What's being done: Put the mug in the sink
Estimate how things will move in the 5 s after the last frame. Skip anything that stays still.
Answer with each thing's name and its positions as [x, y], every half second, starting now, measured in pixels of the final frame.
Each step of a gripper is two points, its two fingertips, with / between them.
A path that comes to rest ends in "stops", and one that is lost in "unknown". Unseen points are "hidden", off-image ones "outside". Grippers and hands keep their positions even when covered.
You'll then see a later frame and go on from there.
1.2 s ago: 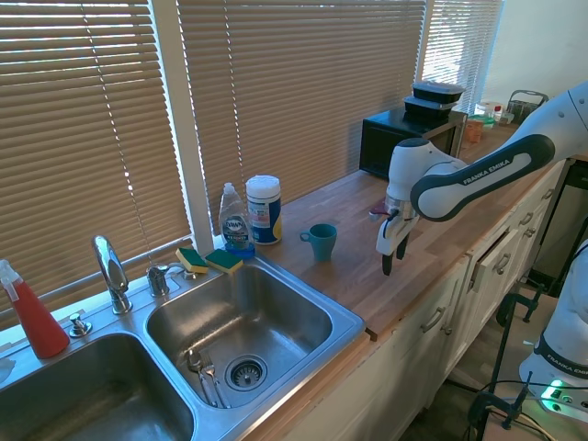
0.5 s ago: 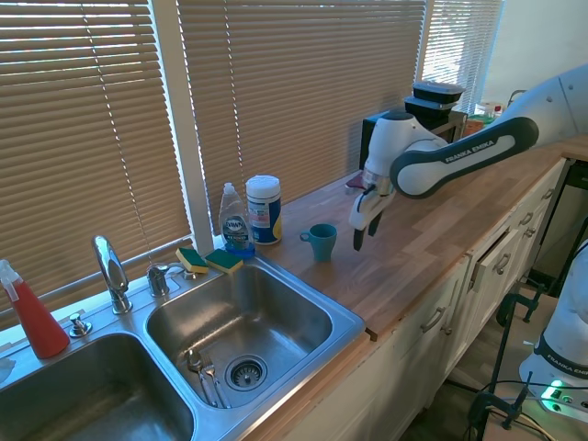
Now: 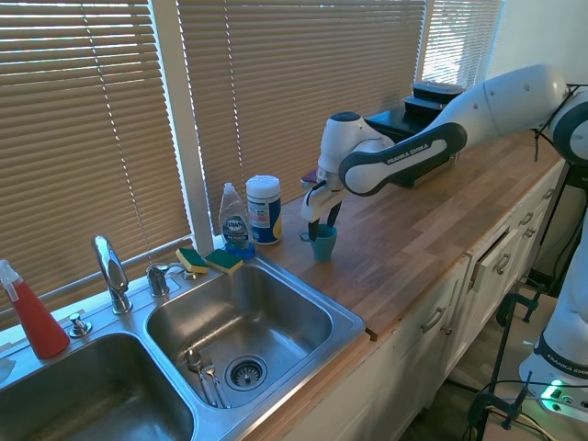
teal mug: [322, 242] [322, 242] [322, 242] [322, 242] [321, 242] [298, 251] [268, 284] [259, 315] [259, 329] stops
robot gripper: [312, 242]/[330, 228] [306, 256]/[325, 241] [309, 257]/[326, 243] [313, 254]/[322, 246] [313, 251]/[316, 248] [290, 261]/[293, 258] [259, 295]/[261, 292] [249, 325]/[252, 322] [250, 338]/[252, 336] [252, 341]/[255, 337] [245, 339]/[257, 329]

